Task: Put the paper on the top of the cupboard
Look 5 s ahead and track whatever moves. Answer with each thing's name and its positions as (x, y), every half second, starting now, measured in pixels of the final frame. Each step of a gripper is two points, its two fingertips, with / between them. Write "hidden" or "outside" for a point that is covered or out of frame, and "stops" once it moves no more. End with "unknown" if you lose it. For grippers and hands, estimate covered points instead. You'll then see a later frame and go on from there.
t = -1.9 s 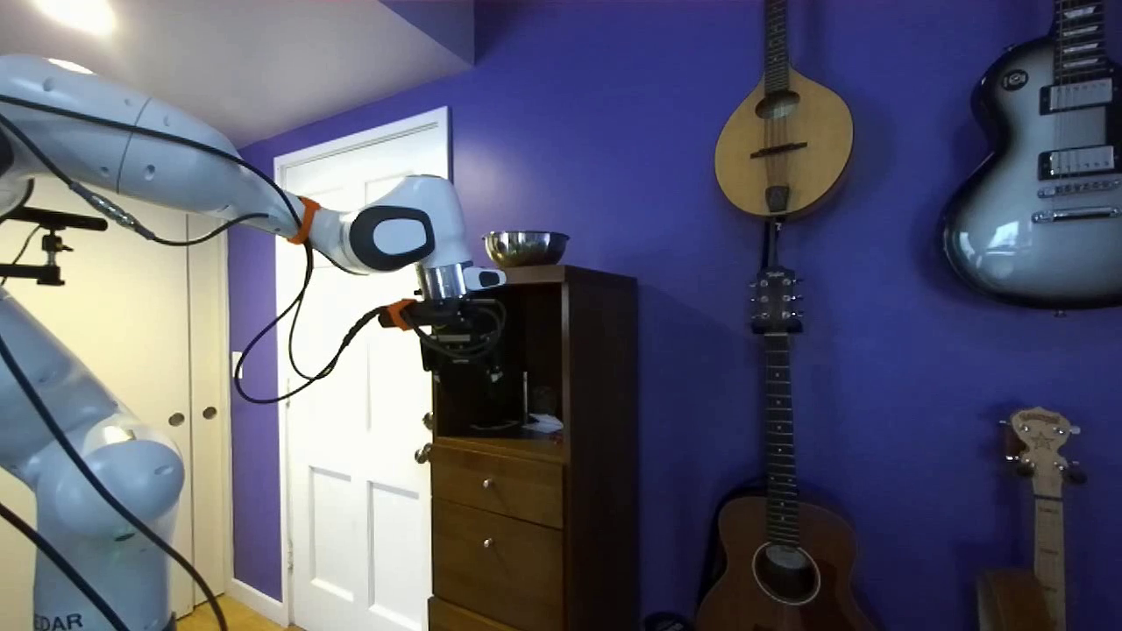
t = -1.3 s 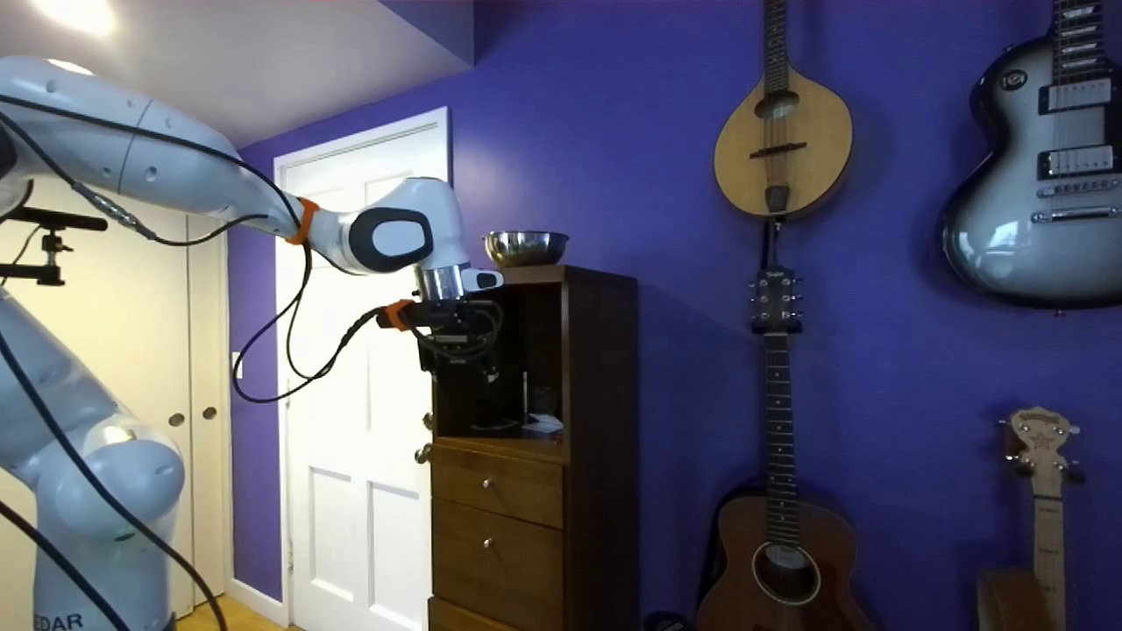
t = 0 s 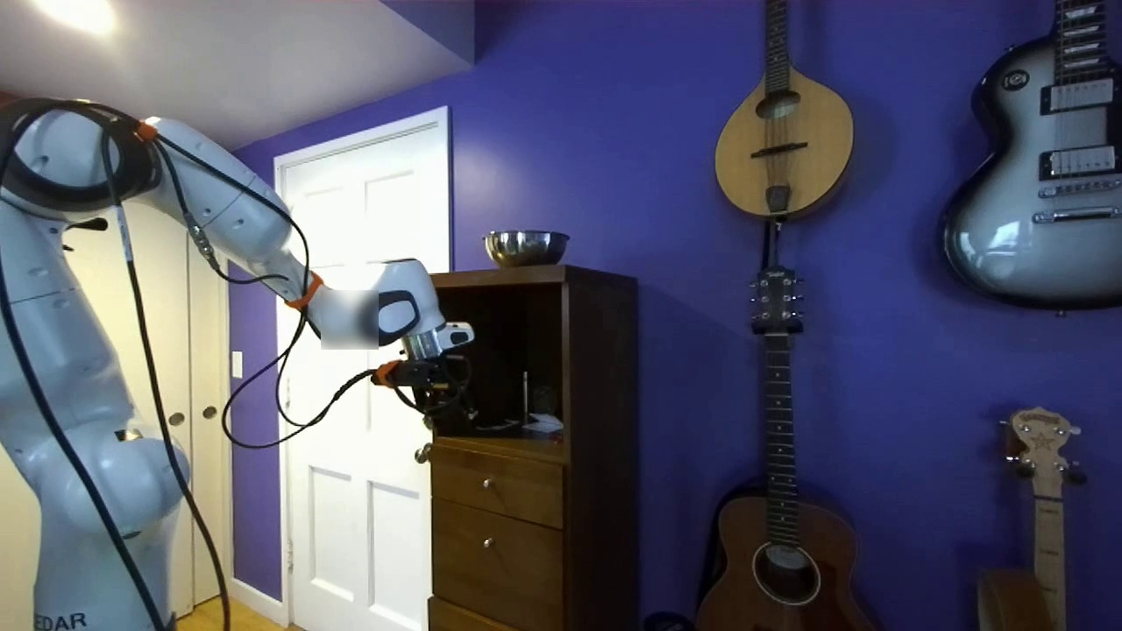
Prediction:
gripper: (473, 428)/(441, 426) (483, 406)/(451, 406) (511, 393)/(482, 398) (502, 385)/(472, 397) (516, 365)/(489, 386) (522, 360)/(497, 384) (523, 355)/(504, 386) (521, 357)/(500, 387) (524, 368)/(504, 399) (517, 381)/(496, 411) (518, 386)/(497, 416)

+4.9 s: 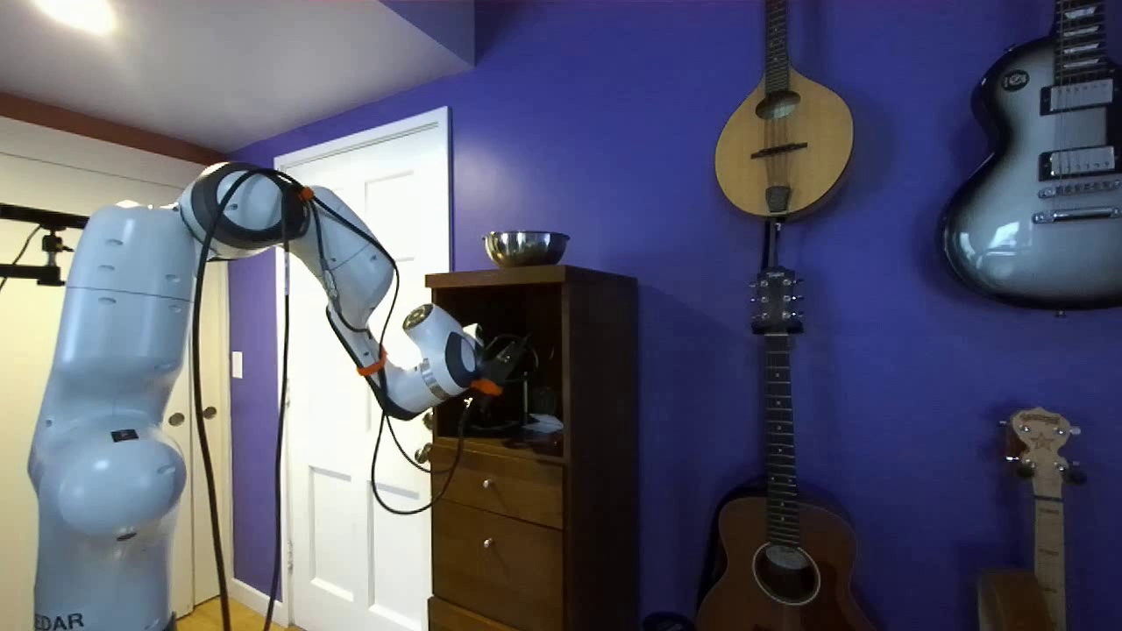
white paper: (543, 424) (543, 424) (543, 424) (543, 424) (544, 423) (543, 421) (527, 420) (485, 422) hidden hidden hidden
gripper: (517, 385)/(496, 415) (528, 389)/(508, 417) (539, 403)/(528, 418) (534, 418)/(532, 421) (539, 416)/(539, 416) (543, 404)/(542, 404) (525, 398)/(524, 399) (480, 400)/(480, 401) (454, 371)/(453, 371) (403, 321)/(402, 322) (403, 281)/(402, 282)

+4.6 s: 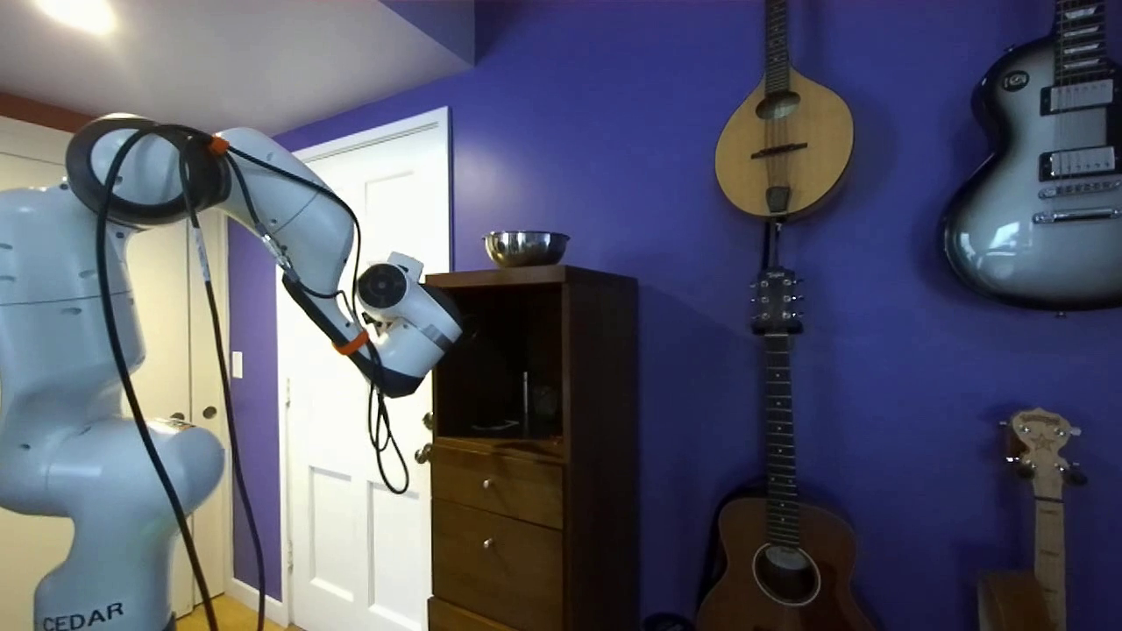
gripper: (394, 313)/(393, 313) (416, 276)/(416, 276) (431, 246)/(431, 246) (427, 233)/(426, 233) (417, 206)/(417, 206) (430, 223)/(429, 223) (435, 224)/(435, 224) (442, 239)/(442, 239) (462, 242)/(456, 242) (475, 235)/(450, 236) (459, 216)/(419, 223)

